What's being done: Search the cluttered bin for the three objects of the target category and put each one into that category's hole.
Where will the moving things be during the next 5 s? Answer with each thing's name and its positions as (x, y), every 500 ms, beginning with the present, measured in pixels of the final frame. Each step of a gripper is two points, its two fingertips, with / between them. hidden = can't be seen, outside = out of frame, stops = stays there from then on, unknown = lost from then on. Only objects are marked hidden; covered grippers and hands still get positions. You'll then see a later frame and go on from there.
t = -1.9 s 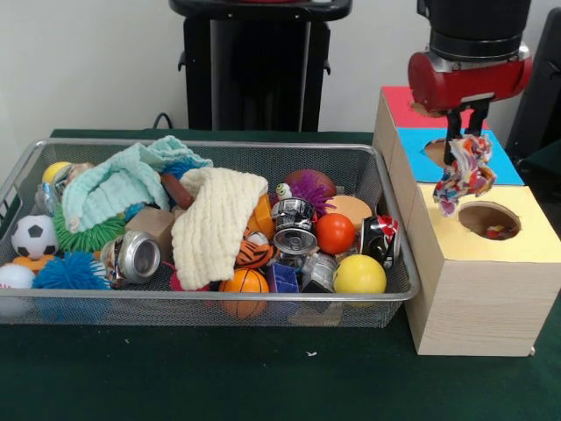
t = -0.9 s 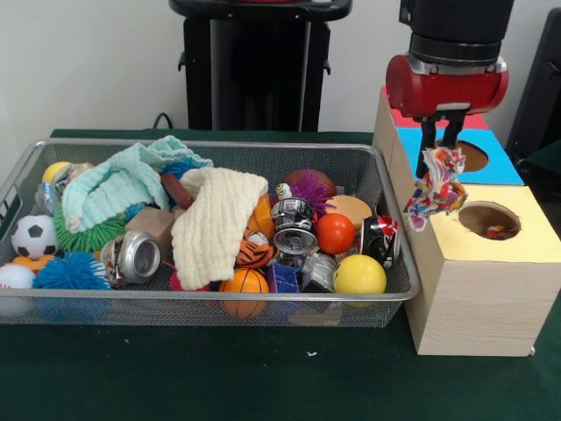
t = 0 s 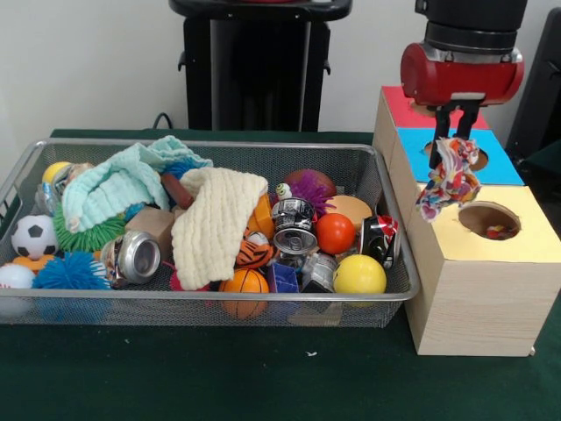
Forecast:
crumpled multicoloured paper: (451, 178) (469, 169) (468, 168) (465, 168) (468, 169) (480, 171) (486, 173) (487, 173) (490, 179) (488, 190) (484, 196)
gripper: (440, 169)/(440, 169) (460, 161)/(460, 161) (462, 159)/(462, 159) (454, 159)/(454, 159) (456, 160)/(456, 160) (470, 163)/(470, 163) (475, 164)/(475, 164) (475, 164)/(475, 164) (480, 169)/(480, 169) (475, 180)/(475, 180) (472, 187)/(472, 187)

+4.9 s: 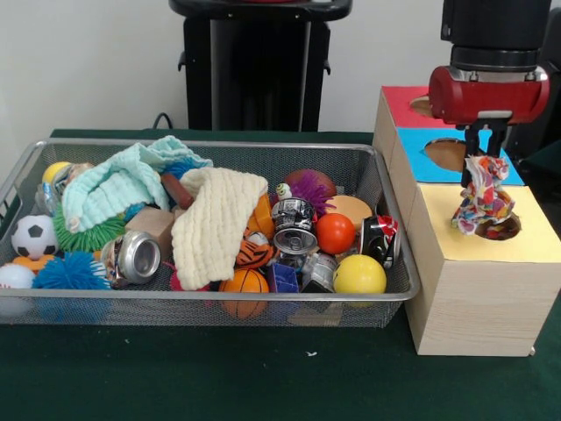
crumpled multicoloured paper: (484, 196) (484, 196) (484, 197) (479, 205) (476, 212) (479, 213) (486, 214) (498, 212) (494, 211) stops
gripper: (473, 187)/(473, 187) (473, 187)/(473, 187) (476, 187)/(476, 187) (465, 199)/(465, 199) (460, 215)/(460, 215) (464, 215)/(464, 215) (472, 214)/(472, 214) (489, 210)/(485, 210) (506, 208)/(471, 211) (500, 196)/(466, 199) (513, 158)/(479, 162)

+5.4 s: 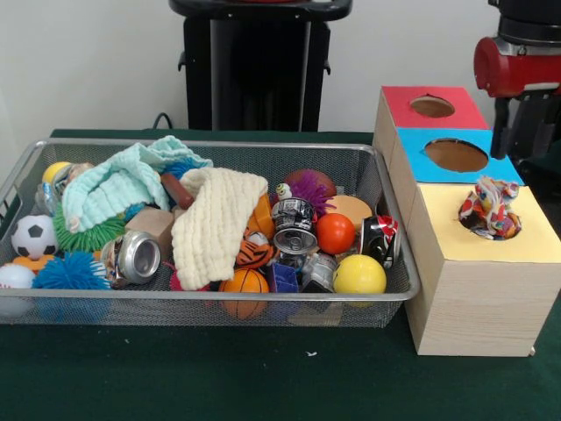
gripper: (528, 155)/(498, 157) (512, 154)/(512, 154) (520, 157)/(520, 157) (532, 172)/(532, 172) (525, 182)/(525, 182) (511, 184)/(511, 184) (508, 185)/(508, 185) (497, 187)/(497, 187) (481, 186)/(481, 186) (478, 180)/(478, 180) (486, 176)/(486, 176)

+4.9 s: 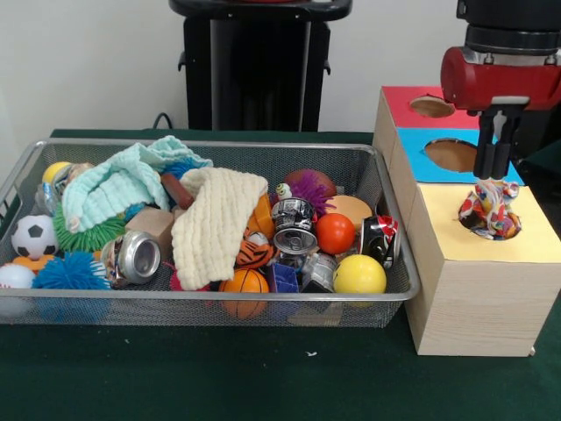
crumpled multicoloured paper: (492, 210) (492, 210) (492, 210) (492, 210) (492, 211) (493, 212) (494, 213) (491, 218) (492, 224) (492, 227) (494, 230)
gripper: (483, 177)/(483, 177) (490, 175)/(490, 175) (484, 178)/(484, 178) (476, 180)/(476, 180) (476, 187)/(476, 187) (489, 190)/(489, 190) (495, 190)/(495, 190) (485, 202)/(485, 202) (473, 219)/(473, 219) (468, 229)/(468, 229) (466, 238)/(466, 238)

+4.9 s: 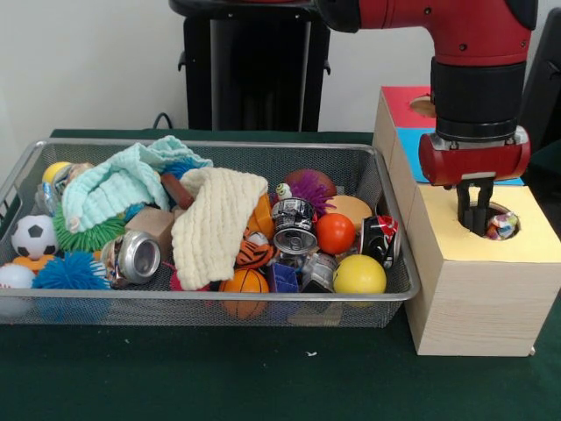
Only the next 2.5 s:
gripper: (466, 236)/(466, 236) (466, 244)/(466, 244) (466, 246)/(466, 246) (470, 201)/(470, 201) (484, 123)/(484, 123) (482, 131)/(482, 131)

